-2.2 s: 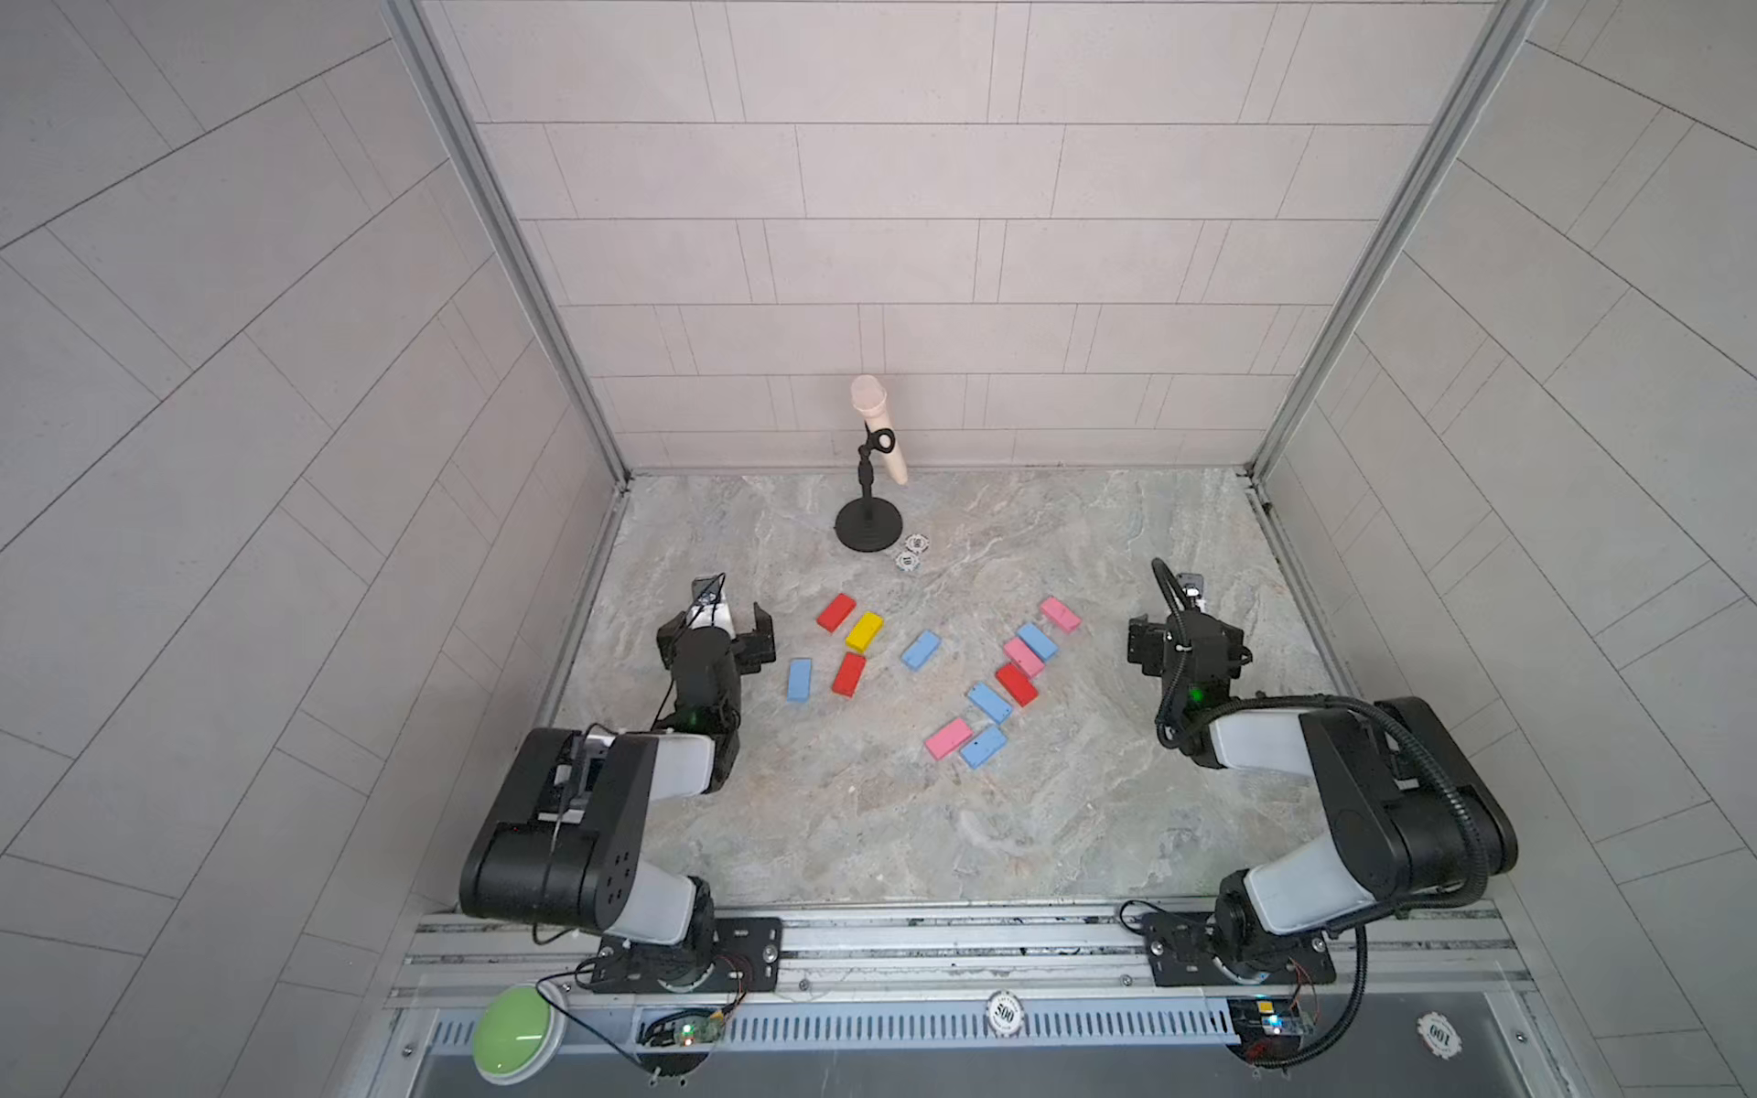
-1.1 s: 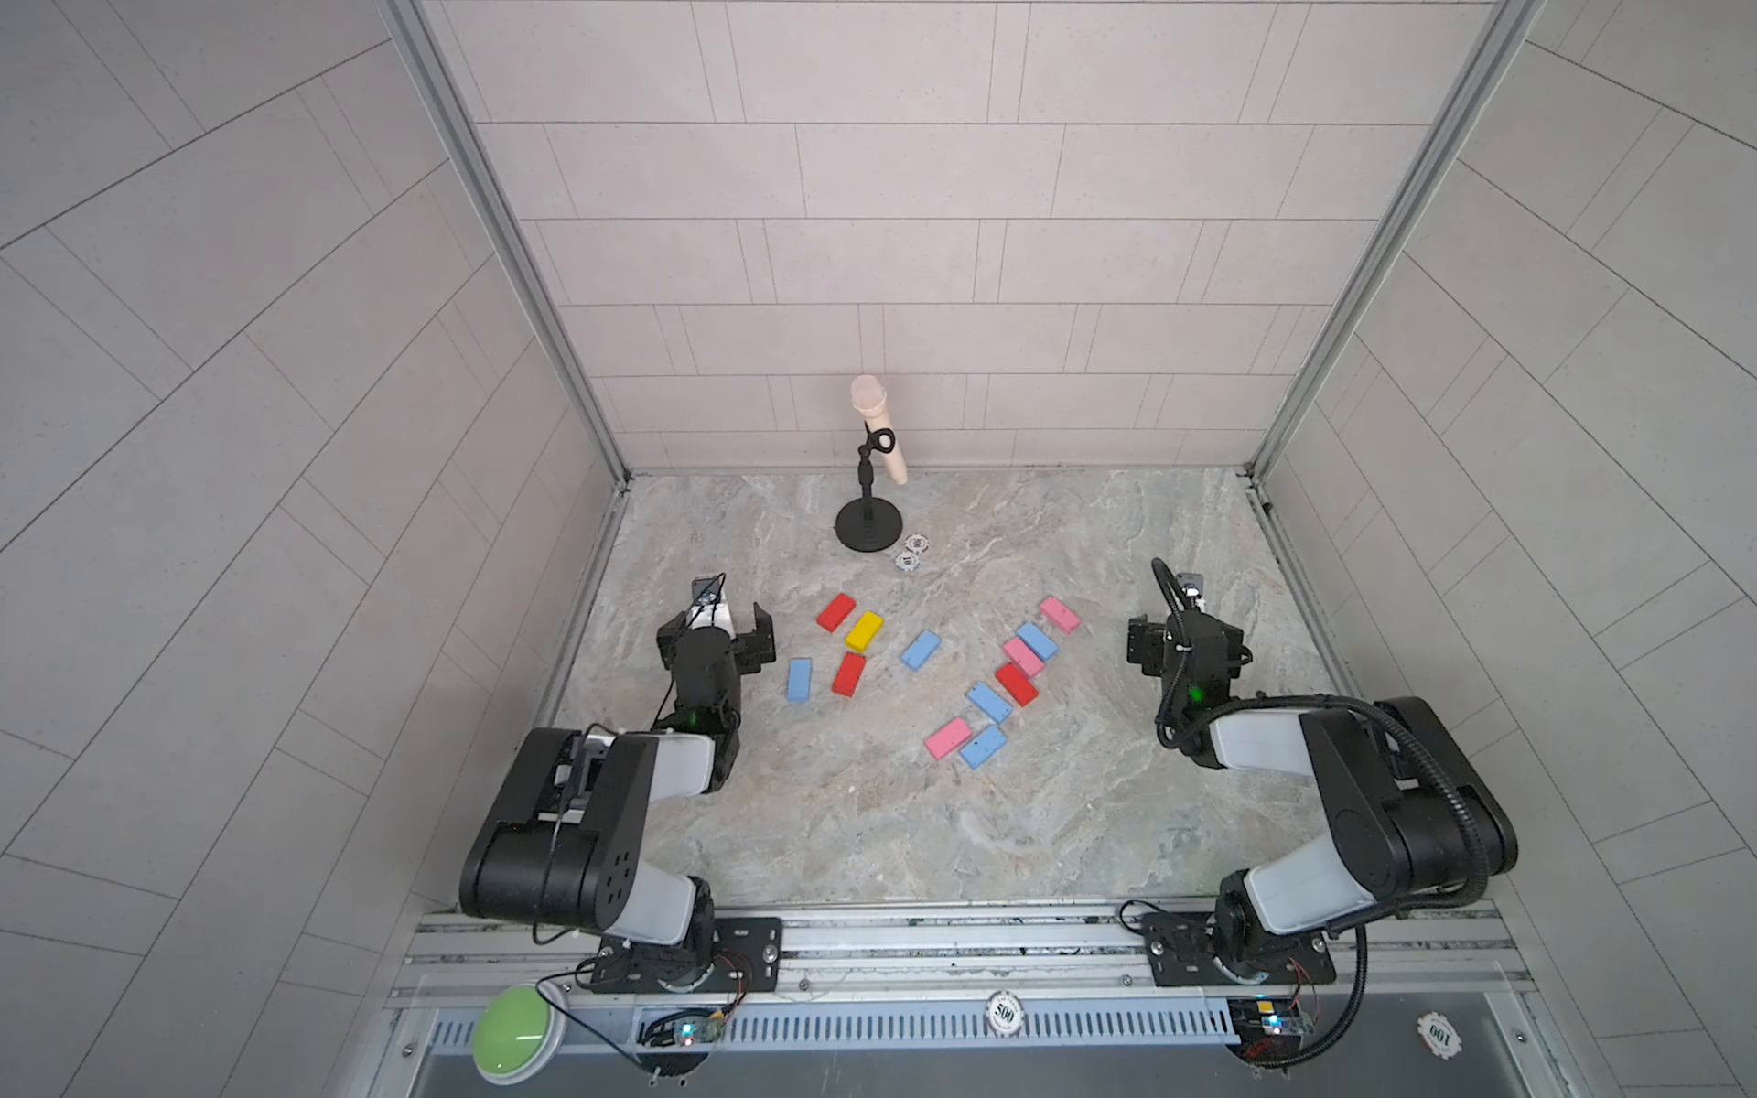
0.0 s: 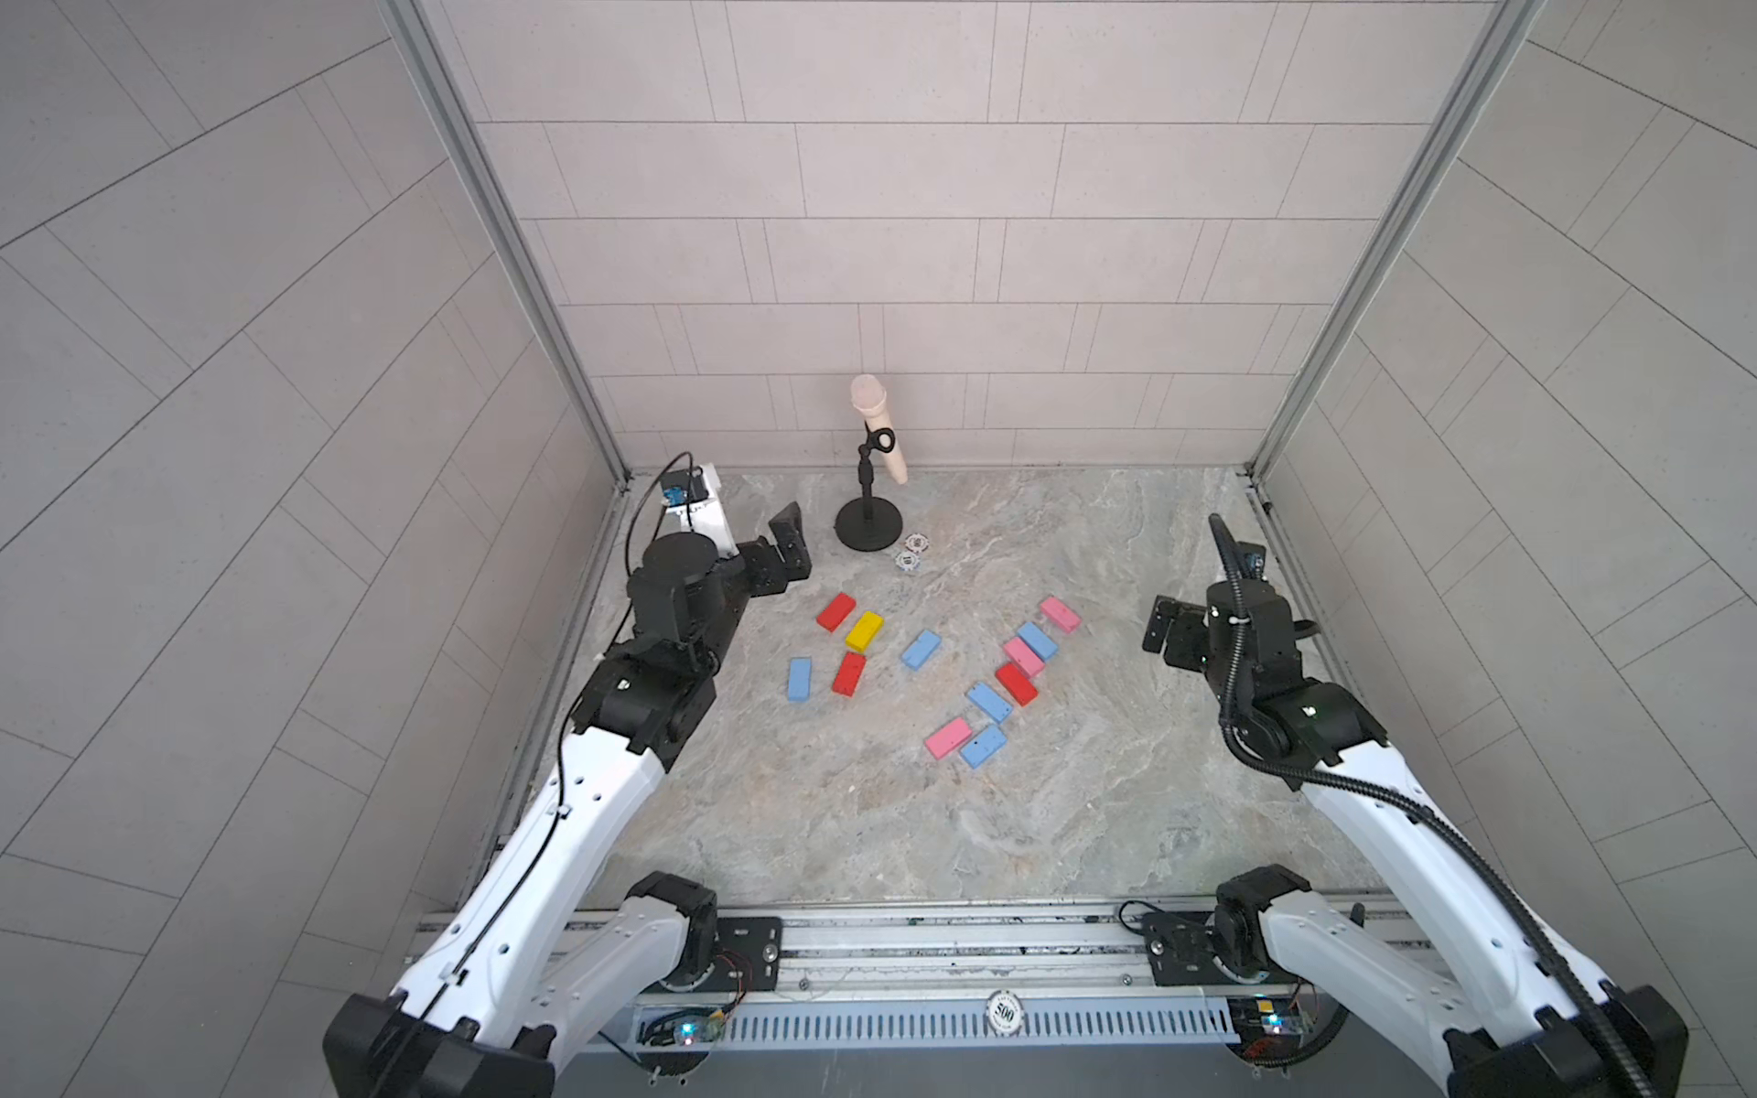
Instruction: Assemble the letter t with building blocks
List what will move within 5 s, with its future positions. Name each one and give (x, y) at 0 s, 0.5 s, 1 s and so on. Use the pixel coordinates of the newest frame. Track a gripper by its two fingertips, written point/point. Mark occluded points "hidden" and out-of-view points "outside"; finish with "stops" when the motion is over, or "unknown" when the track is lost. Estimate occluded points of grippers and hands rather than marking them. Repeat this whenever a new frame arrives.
red block: (848, 673) (848, 673) (848, 673) (848, 673) (848, 673) (844, 672) (828, 669) (820, 664) (812, 659) stops
left gripper: (689, 511)/(793, 505) (754, 613)/(827, 612) (809, 634)/(874, 640) (820, 655)/(875, 666) (830, 662)/(871, 673) (831, 664)/(861, 674) (812, 659)/(845, 662) (794, 635)/(841, 636) (776, 610)/(837, 611) (751, 617)/(819, 613) (739, 661)/(802, 653)
right gripper: (1156, 601)/(1257, 612) (1103, 678)/(1193, 689) (983, 674)/(1060, 674) (994, 658)/(1074, 658) (999, 652)/(1081, 652) (1008, 647)/(1090, 647) (1011, 645)/(1093, 645) (1014, 643)/(1096, 643) (1017, 641)/(1099, 641) (1024, 635)/(1106, 635) (1029, 629)/(1111, 629)

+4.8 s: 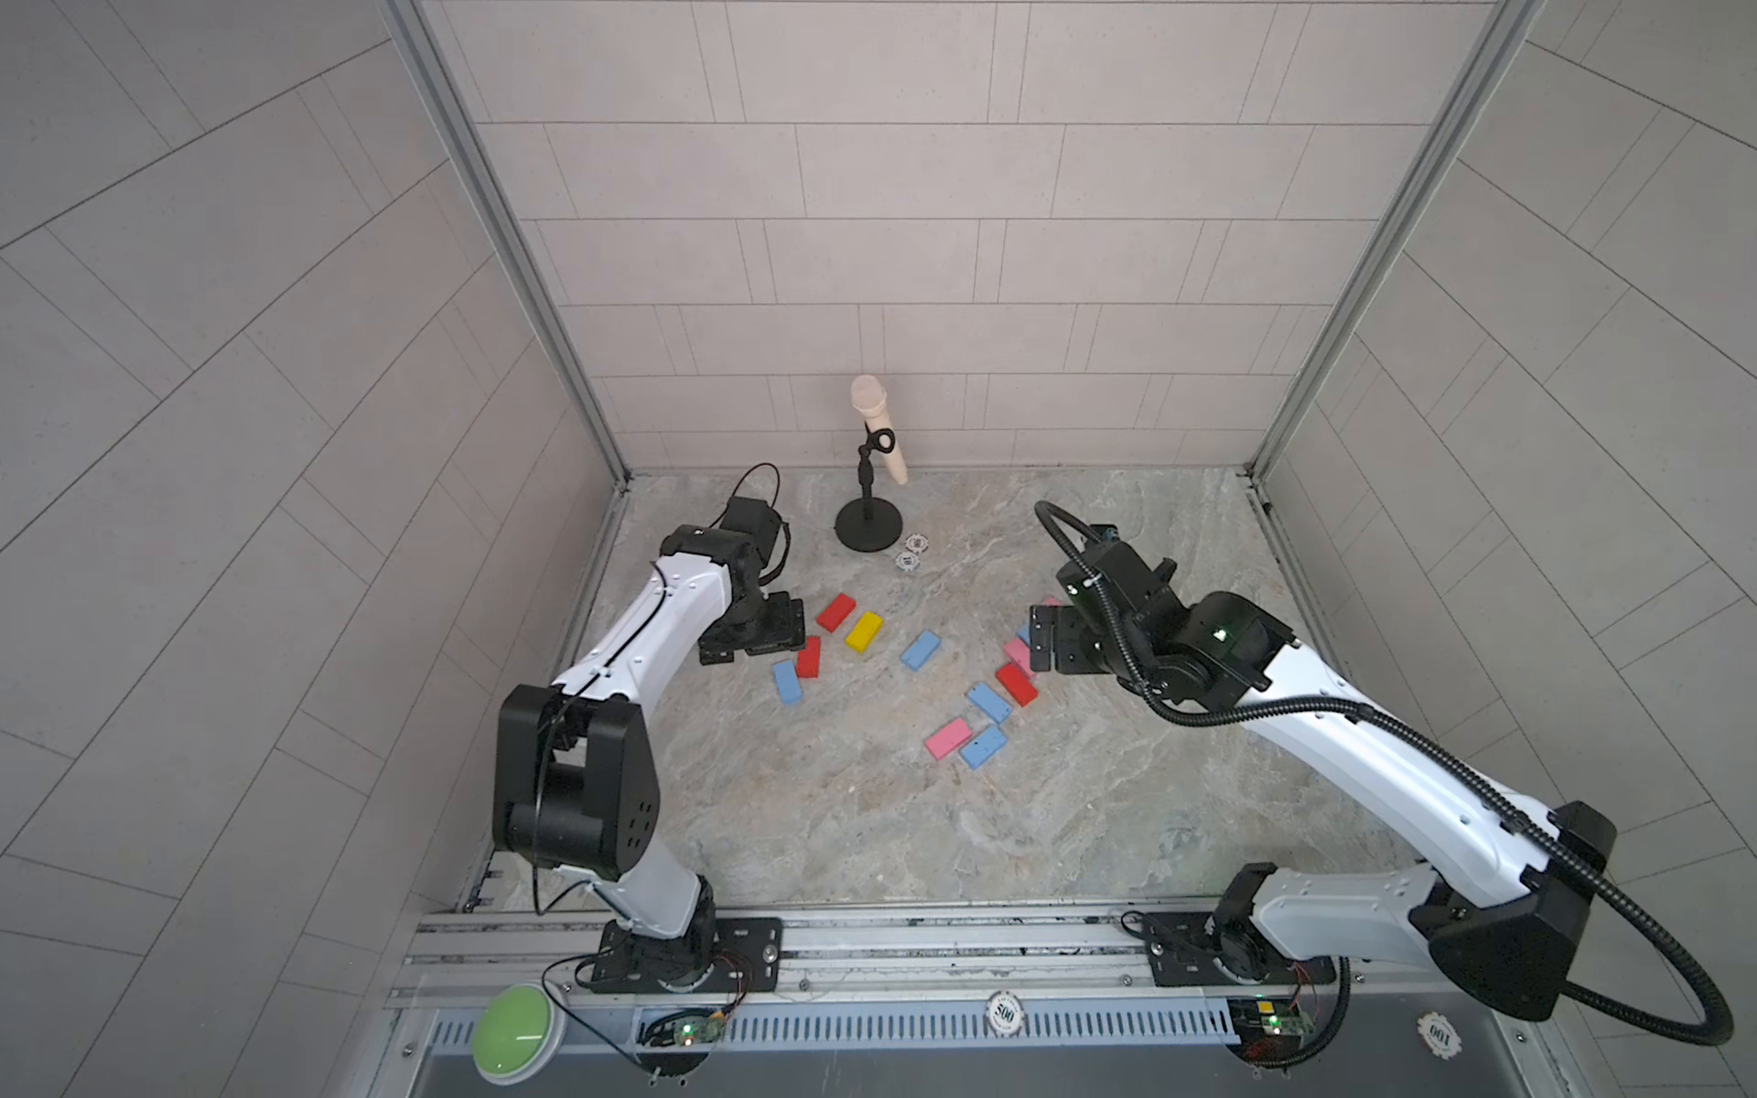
left gripper: (728, 648)/(796, 640) (755, 681)/(810, 673) (765, 679)/(804, 673) (765, 678)/(798, 674) (759, 665)/(788, 669) (751, 642)/(774, 657) (748, 634)/(763, 656) (755, 645)/(760, 670) (766, 651)/(769, 675) stops

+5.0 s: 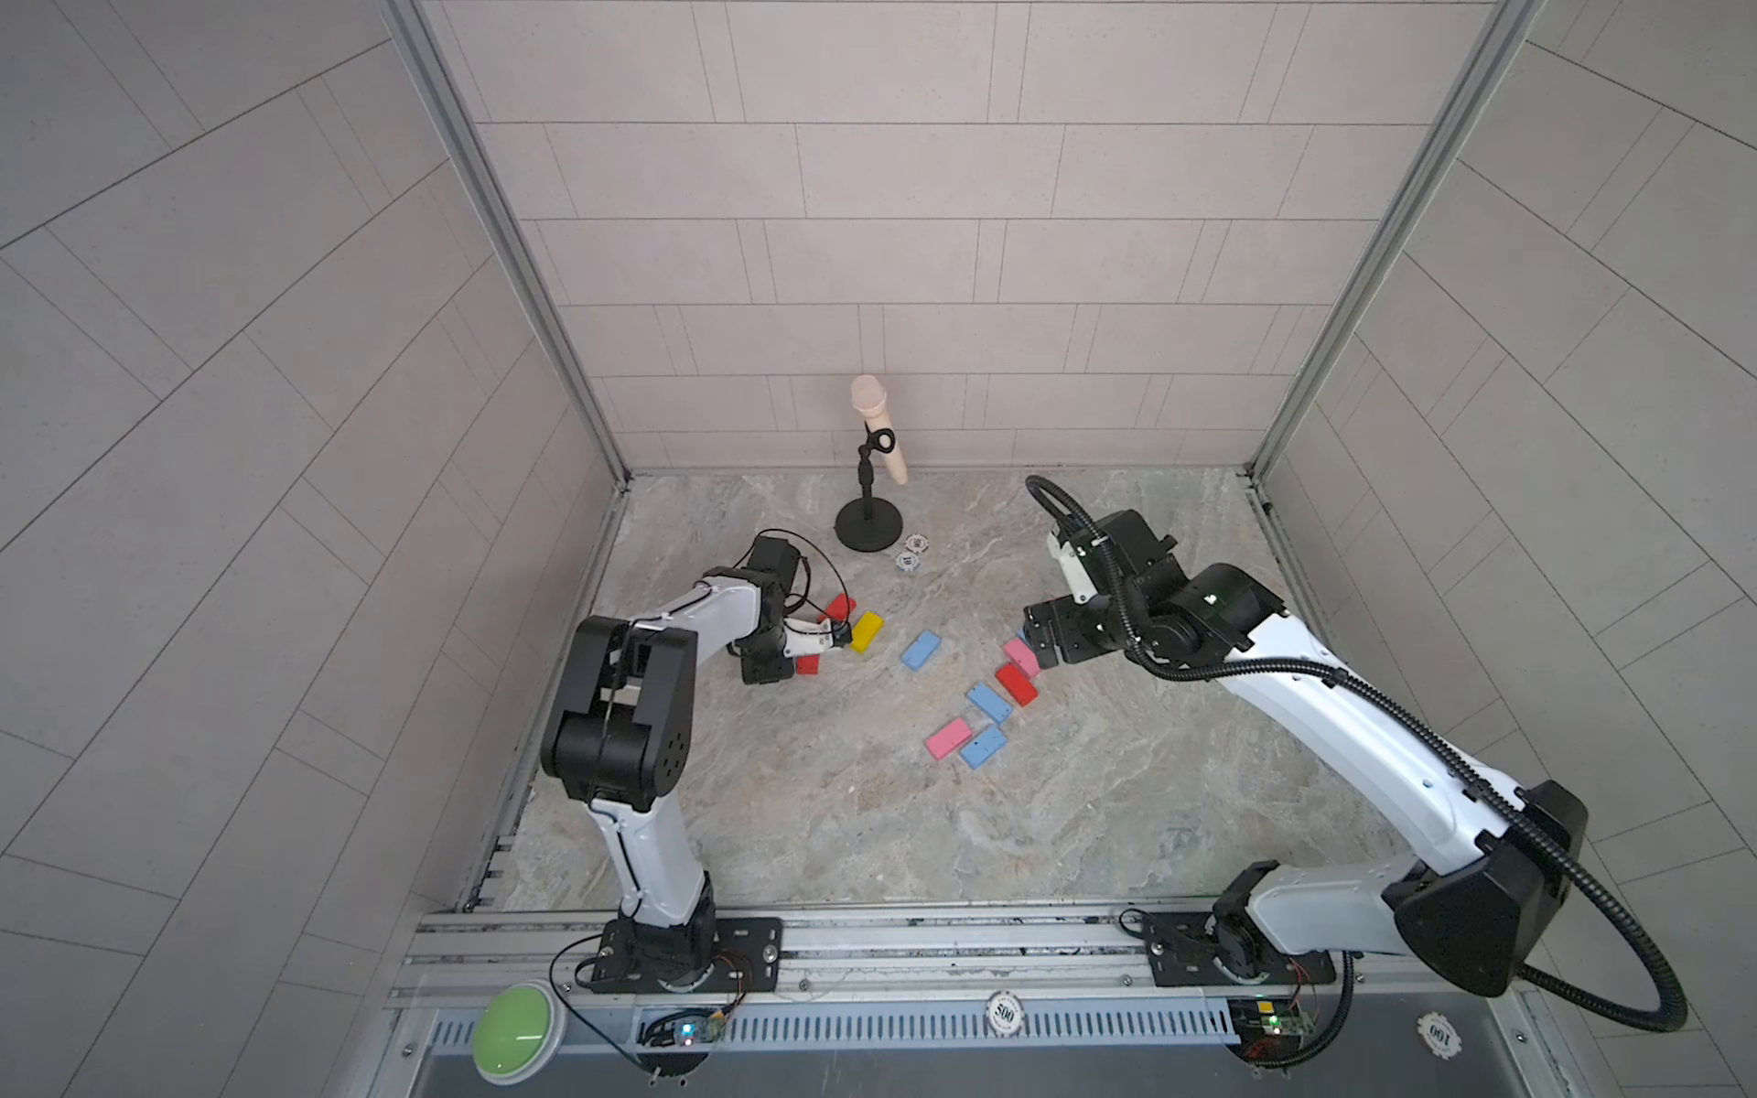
left gripper: (771, 648)/(774, 681) (765, 649)/(774, 693) (758, 652)/(772, 698) (745, 660)/(760, 676) (736, 667)/(752, 656) (738, 660)/(752, 651) (745, 654)/(757, 646) (751, 653)/(762, 645) (755, 654)/(766, 646) (757, 657)/(768, 649) (751, 639)/(763, 630)

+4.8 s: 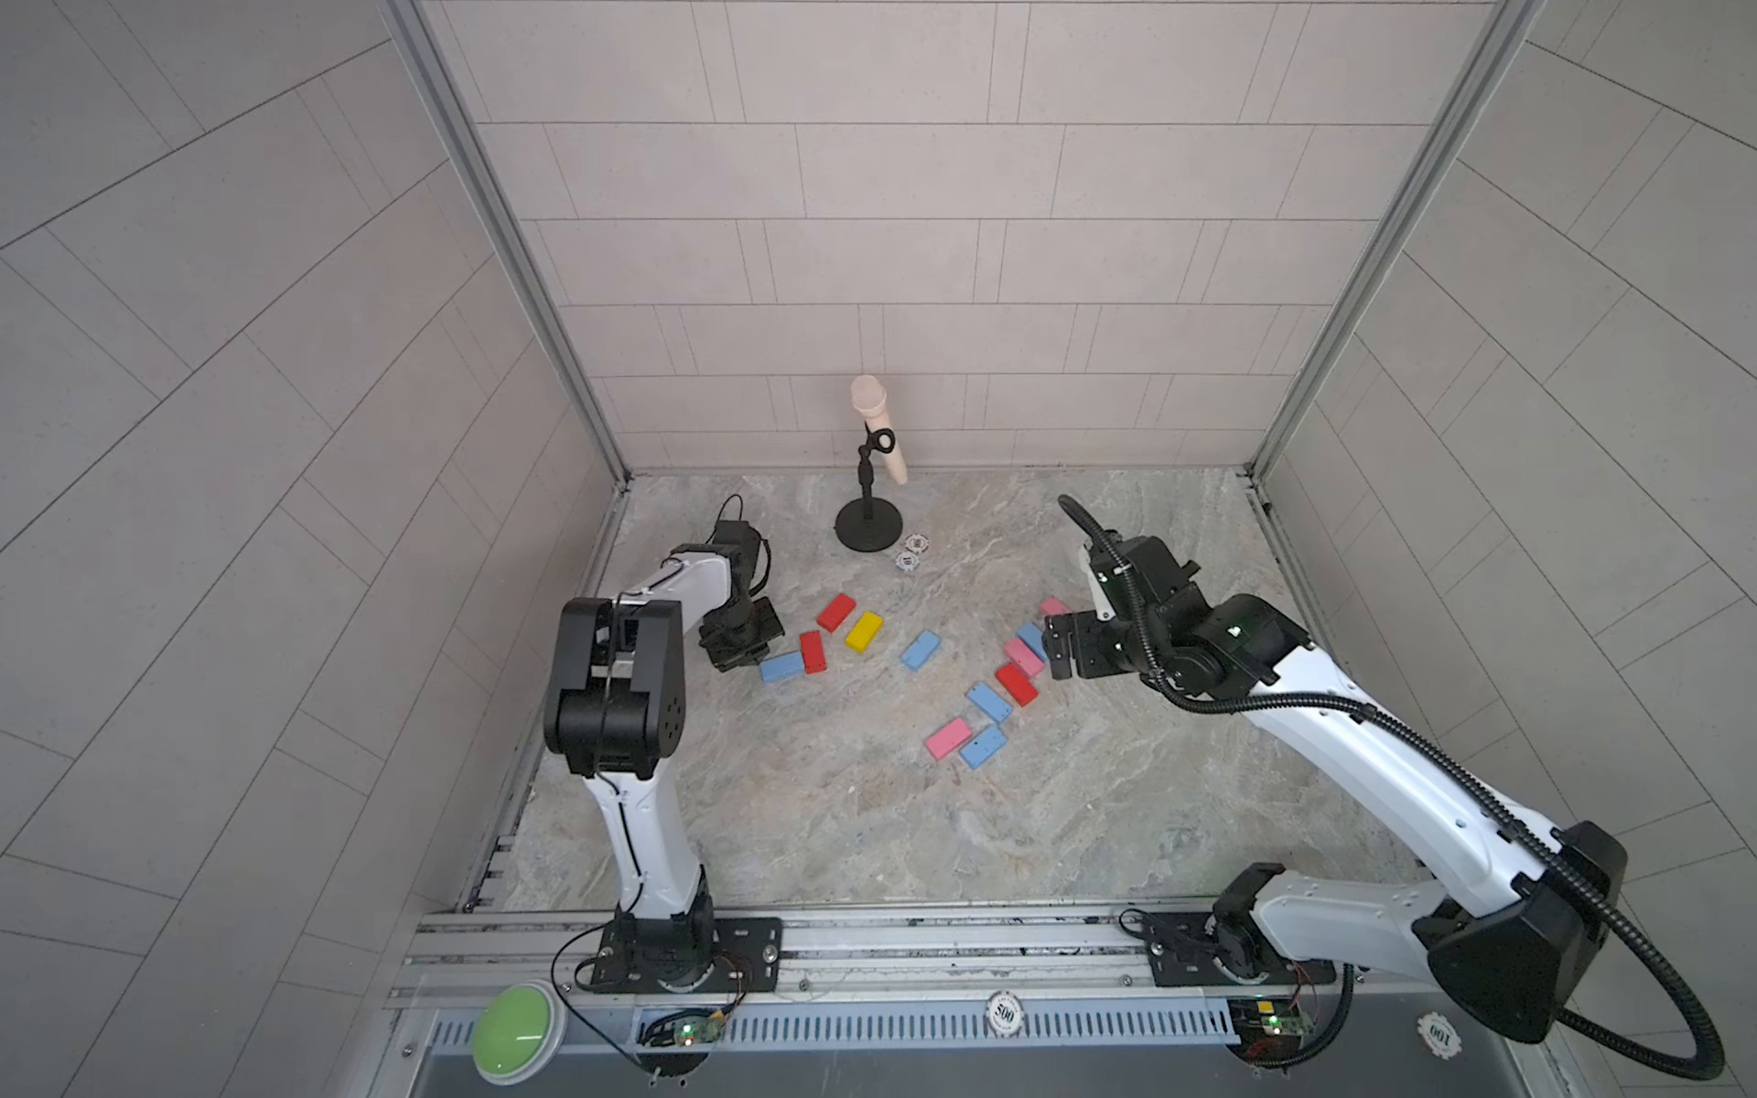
left gripper: (758, 656)/(769, 648) (741, 613)/(754, 603) (684, 574)/(733, 560) (631, 562)/(717, 545) (635, 592)/(718, 576) (637, 601)/(714, 585) (637, 604)/(714, 585) (648, 612)/(717, 587) (644, 631)/(708, 599) stops
right gripper: (1046, 634)/(1126, 626) (1023, 642)/(1097, 638) (931, 635)/(995, 642) (846, 625)/(899, 643) (848, 624)/(884, 644) (854, 626)/(881, 642) (865, 629)/(895, 637) (870, 656)/(892, 637) (860, 663)/(870, 640) (853, 668)/(855, 642) (851, 670)/(851, 642)

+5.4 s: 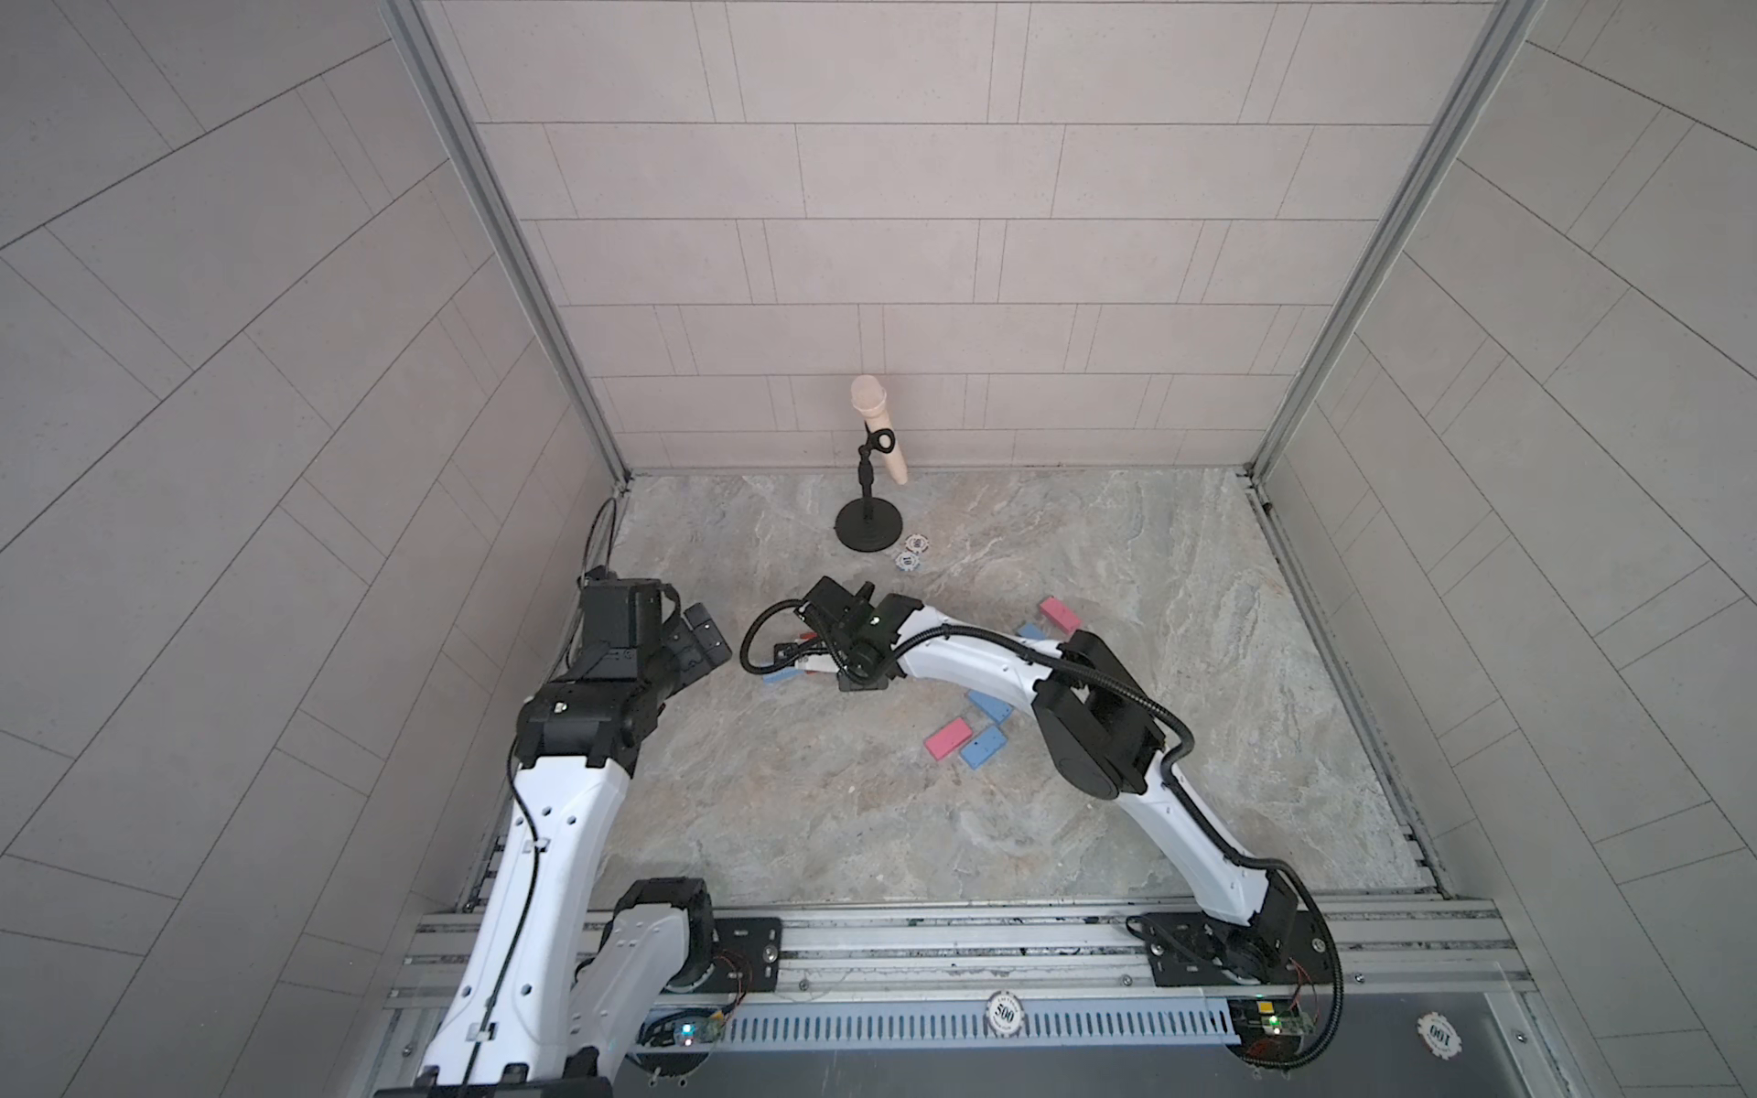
right gripper: (851, 670)/(851, 642) (853, 676)/(854, 635) (874, 658)/(894, 623) (900, 634)/(942, 612) (885, 662)/(917, 654) (876, 656)/(898, 651) stops

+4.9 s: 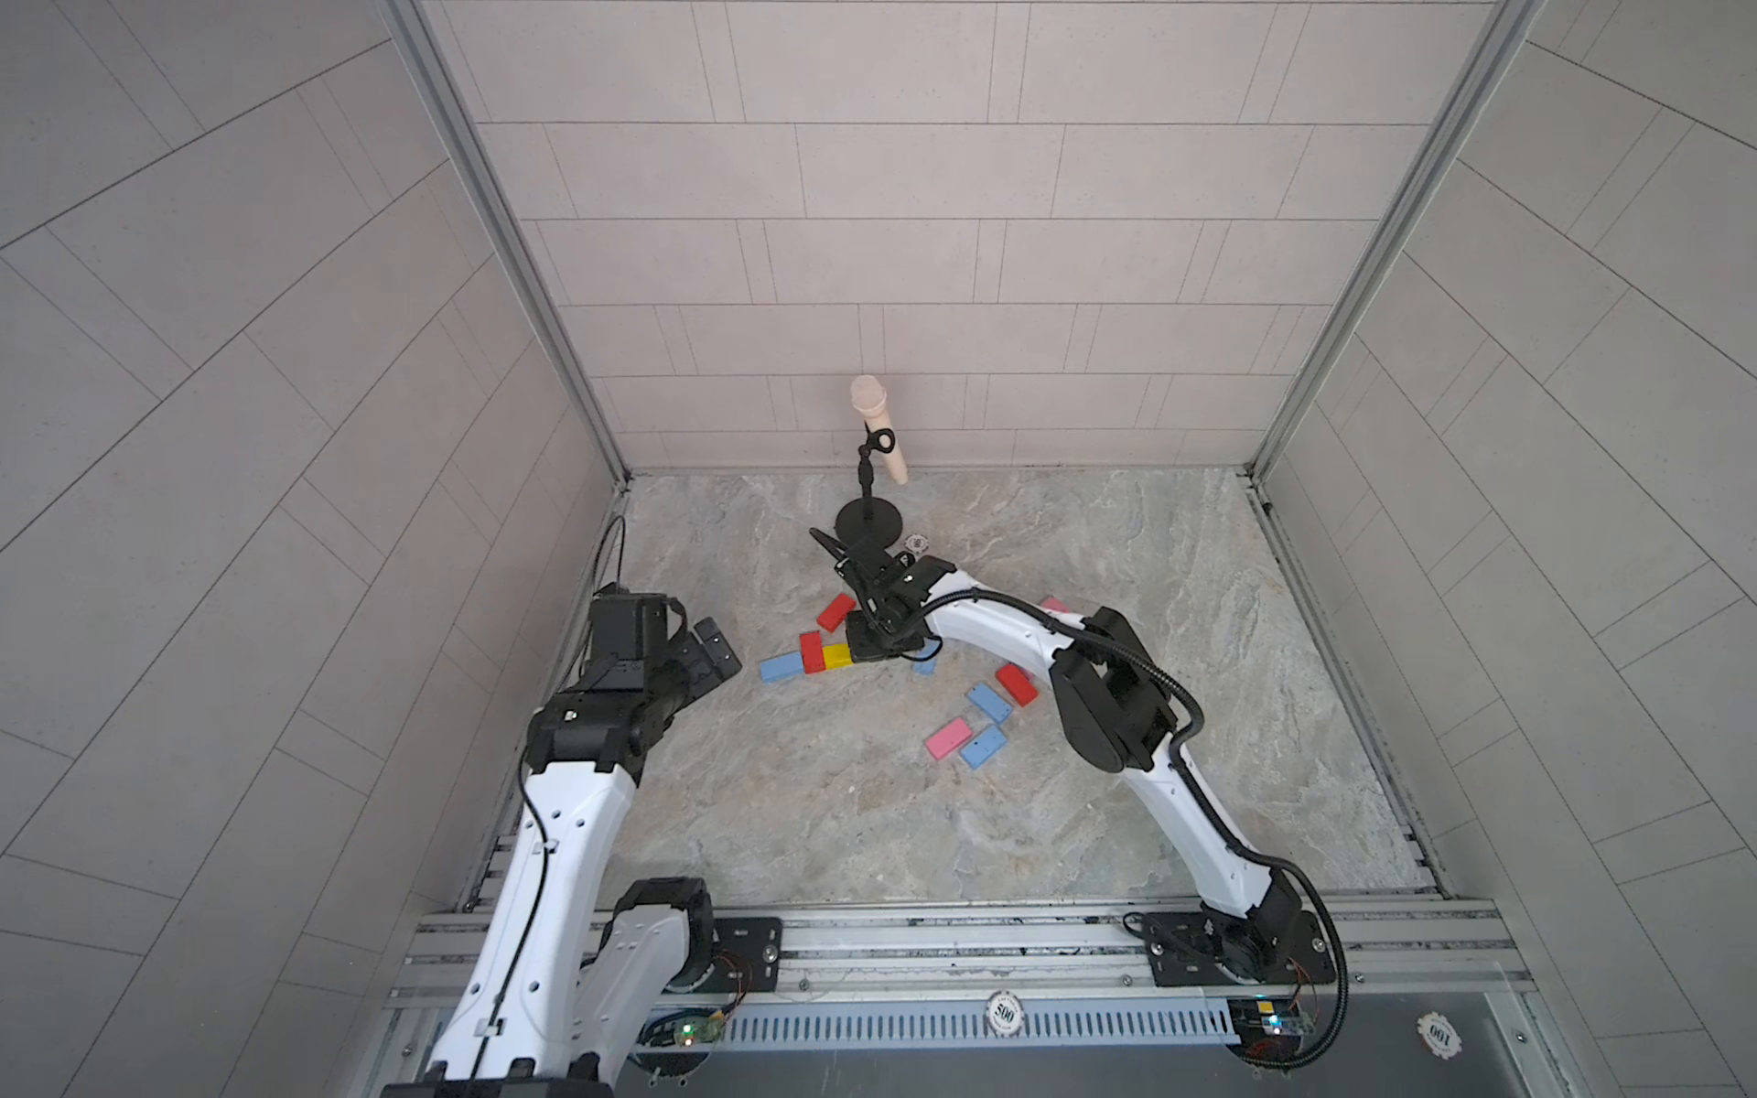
left gripper: (651, 659)/(711, 623) (656, 659)/(717, 623) (692, 692)/(728, 664) (719, 700)/(738, 686) (733, 682)/(748, 673) (740, 676)/(754, 668) stops

